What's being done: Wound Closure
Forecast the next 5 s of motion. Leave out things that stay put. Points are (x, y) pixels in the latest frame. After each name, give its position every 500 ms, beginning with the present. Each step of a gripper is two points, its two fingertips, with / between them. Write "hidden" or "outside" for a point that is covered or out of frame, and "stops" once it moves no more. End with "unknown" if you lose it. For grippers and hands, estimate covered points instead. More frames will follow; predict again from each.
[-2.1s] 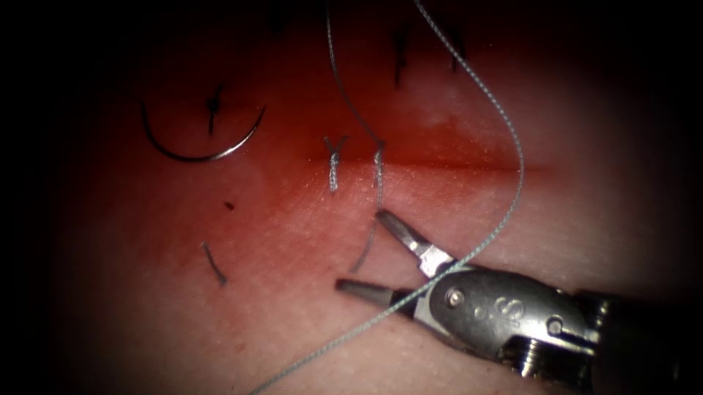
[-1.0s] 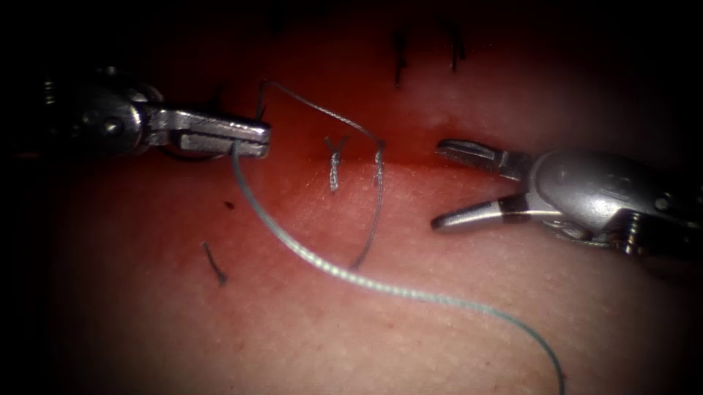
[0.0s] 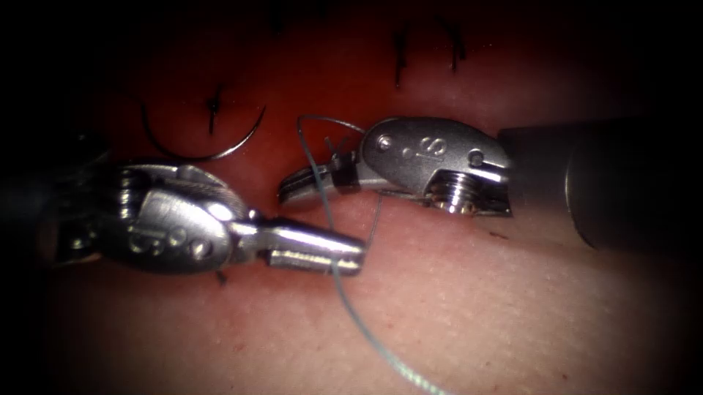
green suture thread: (335, 263) (357, 256) (378, 248) (397, 242) (406, 240) (416, 237) (421, 250) (412, 294) (363, 291) (341, 273) (350, 264)
short suture tail: (372, 228) (372, 228) (372, 228) (372, 228) (372, 228) (372, 228) (372, 228) (371, 227) (377, 198) (380, 167) (386, 143)
left gripper: (365, 249)/(359, 269) (341, 219)/(337, 237) (317, 189)/(315, 205) (299, 164)/(299, 179) (304, 157)/(304, 172) (310, 151)/(309, 165) (311, 162)/(309, 177) (303, 218)/(301, 233) (297, 325)/(295, 341) outside outside
right gripper: (281, 187)/(280, 200) (284, 165)/(284, 178) (287, 143)/(289, 156) (295, 135)/(302, 149) (317, 182)/(353, 203) (340, 230)/(403, 257) (342, 252)/(384, 271) (352, 251)/(370, 261) (367, 210)/(377, 215) (373, 167)/(383, 172) (378, 131)/(388, 136)

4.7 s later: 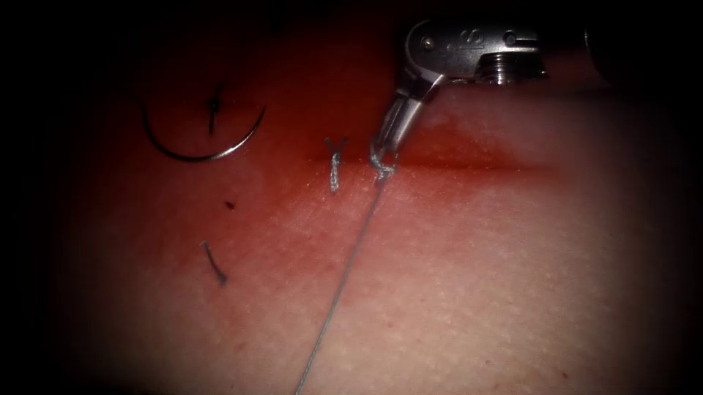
green suture thread: (345, 274) (354, 257) (358, 251) (355, 249) (346, 255) (333, 269) (332, 271) (372, 235) (393, 226) (406, 253) (418, 282)
short suture tail: (380, 159) (389, 132) (387, 125) (375, 125) hidden hidden hidden (401, 101) hidden (398, 112) (401, 113)
left gripper: outside outside outside outside outside outside (305, 136)/(303, 159) (264, 80)/(264, 95) (274, 121)/(273, 135) (343, 169)/(341, 184) (386, 223)/(384, 238)
right gripper: (373, 155)/(383, 160) (381, 115)/(391, 119) (375, 105)/(384, 110) (368, 104)/(375, 111) (343, 113)/(348, 122) (305, 134)/(309, 144) (263, 163)/(266, 176) (223, 203)/(228, 218) (262, 140)/(266, 154) (314, 89)/(313, 105) (387, 95)/(376, 116)

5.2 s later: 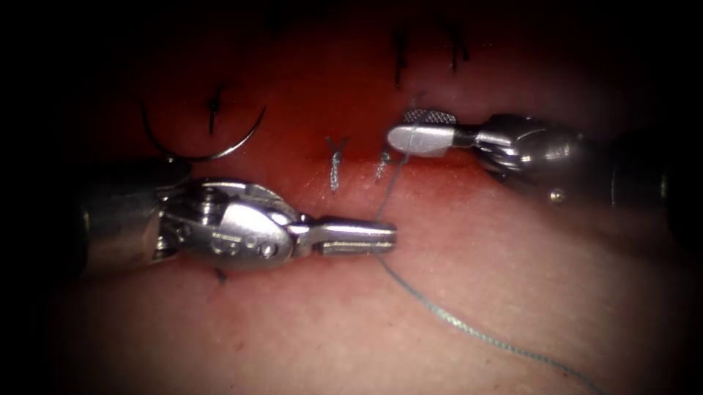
green suture thread: (423, 287) (426, 290) (424, 291) (421, 291) (421, 268) (434, 202) (444, 159) (425, 167) (406, 176) (373, 173) (359, 175)
short suture tail: (406, 115) (395, 121) (395, 124) (394, 127) (396, 126) (393, 132) (381, 154) (380, 171) (379, 188) (384, 191) (380, 197)
left gripper: (397, 232)/(394, 246) (408, 240)/(405, 256) (403, 243)/(401, 258) (398, 245)/(396, 261) (366, 209)/(363, 224) (322, 97)/(322, 111) (325, 14)/(326, 26) outside outside outside outside
right gripper: (404, 117)/(388, 136) (376, 138)/(375, 145) (375, 132)/(374, 139) (375, 126)/(374, 133) (381, 117)/(379, 125) (383, 120)/(380, 129) (371, 143)/(368, 154) (365, 165)/(361, 176) (359, 186)/(354, 197) (359, 189)/(354, 201) (351, 193)/(346, 204)

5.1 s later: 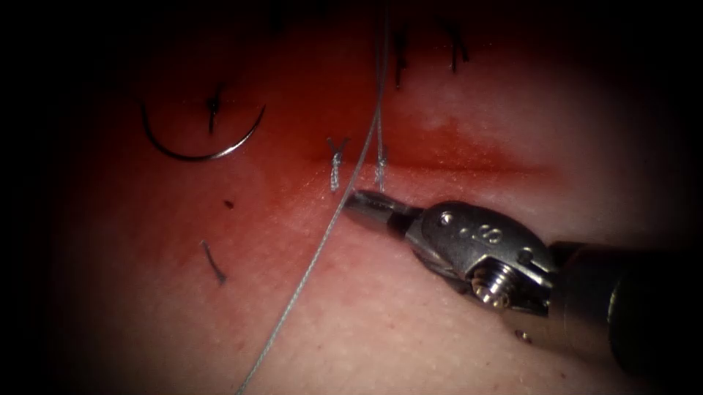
green suture thread: (357, 176) (351, 179) (349, 180) (376, 184) (447, 191) (501, 179) (528, 162) (536, 152) (542, 145) (550, 139) (560, 132)
short suture tail: (379, 199) (372, 203) (377, 204) (379, 209) (379, 219) stops
right gripper: (348, 194)/(344, 205) (341, 201)/(336, 212) (347, 202)/(342, 214) (355, 201)/(341, 226) (365, 196)/(332, 254) (391, 156)/(355, 216) (382, 119)/(346, 174) (362, 97)/(326, 150) (343, 85)/(310, 136) (337, 91)/(315, 127) (338, 108)/(334, 118)

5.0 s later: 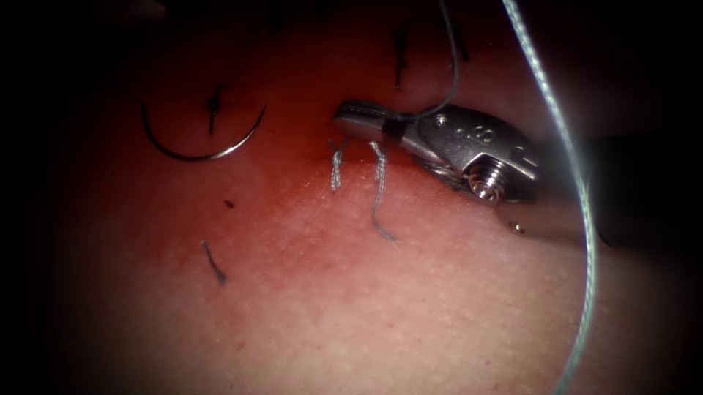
green suture thread: (560, 132) (575, 158) (589, 185) (581, 212) (554, 225) stops
short suture tail: (378, 217) (378, 217) (378, 217) (378, 217) (378, 217) (378, 217) (378, 217) (380, 221) (376, 217) (376, 204) (382, 197)
left gripper: outside outside outside (527, 46)/(523, 55) (482, 39)/(486, 93) (420, 58)/(428, 153) (383, 173)/(377, 237) (400, 201)/(394, 263) (396, 211)/(393, 240) (387, 204)/(386, 218) (388, 195)/(386, 210)
right gripper: (338, 108)/(334, 118) outside outside outside outside (534, 26)/(519, 101) (475, 63)/(464, 152) (465, 73)/(459, 163) (453, 99)/(452, 184) (402, 135)/(414, 211) (346, 152)/(359, 222)

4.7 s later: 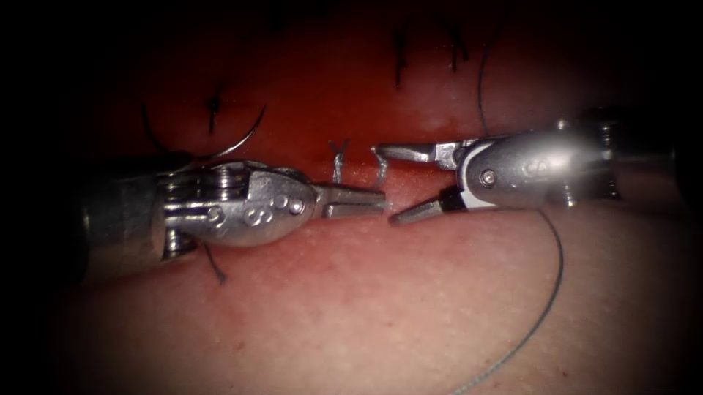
short suture tail: (379, 197) (383, 197) (383, 215) (351, 233) (319, 250) (217, 225) (172, 219) (167, 226) (169, 220) stops
curved suture needle: (203, 149) (203, 149) (203, 149) (203, 149) (203, 149) (203, 149) (202, 151) (201, 153) (202, 151) (203, 149) (215, 137)
left gripper: (386, 195)/(384, 210) (390, 194)/(388, 210) (403, 218)/(402, 230) (371, 237)/(371, 250) (339, 256)/(339, 270) (226, 216)/(227, 241) (158, 212)/(159, 252) (122, 232)/(121, 291) (146, 178)/(156, 244) (217, 118)/(239, 180) (260, 133)/(266, 158)
right gripper: (373, 149)/(391, 221) (328, 154)/(338, 223) (317, 159)/(330, 221) (319, 160)/(328, 225) (320, 160)/(327, 229) (370, 125)/(370, 198) (402, 107)/(399, 182) (421, 100)/(419, 177) (464, 93)/(458, 171) (527, 83)/(517, 163) (521, 92)/(513, 171)

